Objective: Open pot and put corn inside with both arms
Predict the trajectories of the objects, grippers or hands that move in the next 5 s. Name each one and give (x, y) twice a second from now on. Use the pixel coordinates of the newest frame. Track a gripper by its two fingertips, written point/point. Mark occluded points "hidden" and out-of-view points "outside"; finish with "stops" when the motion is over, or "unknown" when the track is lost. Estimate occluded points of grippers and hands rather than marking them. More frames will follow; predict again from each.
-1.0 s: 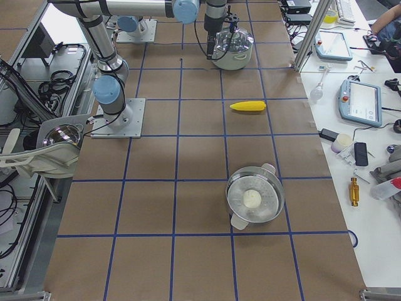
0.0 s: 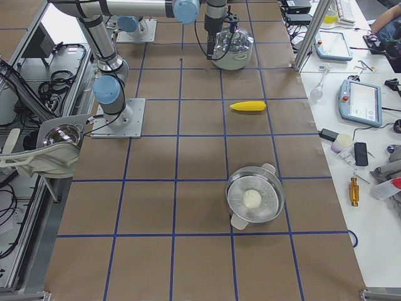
glass pot lid: (233, 40) (233, 40) (233, 40) (233, 40) (233, 40) (233, 40) (233, 40) (233, 39) (234, 34) (235, 29) (233, 20)
robot's left gripper: outside outside outside outside outside (232, 10)/(234, 18) (233, 21)/(235, 29) (233, 26)/(236, 35) (234, 30)/(235, 35) (236, 22)/(238, 26) (238, 3)/(239, 7)
robot's right gripper: (211, 47)/(209, 59) (211, 47)/(209, 59) (211, 46)/(210, 59) (211, 46)/(210, 59) (212, 46)/(210, 59) (220, 51)/(219, 64) (237, 71)/(237, 83) (246, 86)/(246, 98) (249, 94)/(249, 107) (248, 98)/(248, 111) (248, 101)/(249, 112)

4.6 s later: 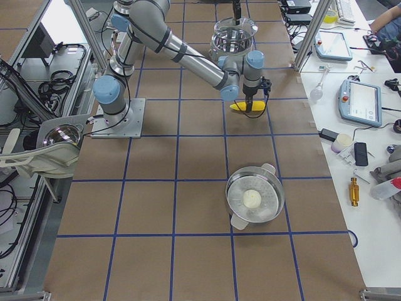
yellow corn cob: (248, 106) (251, 98) (255, 91) (251, 71) (240, 38) (236, 35) (234, 38) (231, 42) (232, 46) stops
glass pot lid: (236, 28) (232, 18) (229, 8) (225, 6) (221, 13) (220, 16) (219, 18) stops
robot's left gripper: (237, 19)/(238, 23) outside/(239, 3) outside outside/(225, 3) (223, 7)/(223, 10) (222, 9)/(223, 12) (222, 10)/(222, 13) (221, 11)/(222, 14) (222, 8)/(224, 13) outside/(228, 2) outside
robot's right gripper: (248, 99)/(248, 112) (249, 102)/(249, 112) (254, 100)/(254, 106) (254, 62)/(254, 67) (241, 34)/(240, 38) (233, 33)/(232, 36) (232, 39)/(231, 42) (233, 37)/(231, 44) (237, 30)/(235, 40) (238, 39)/(236, 50) (230, 50)/(229, 63)

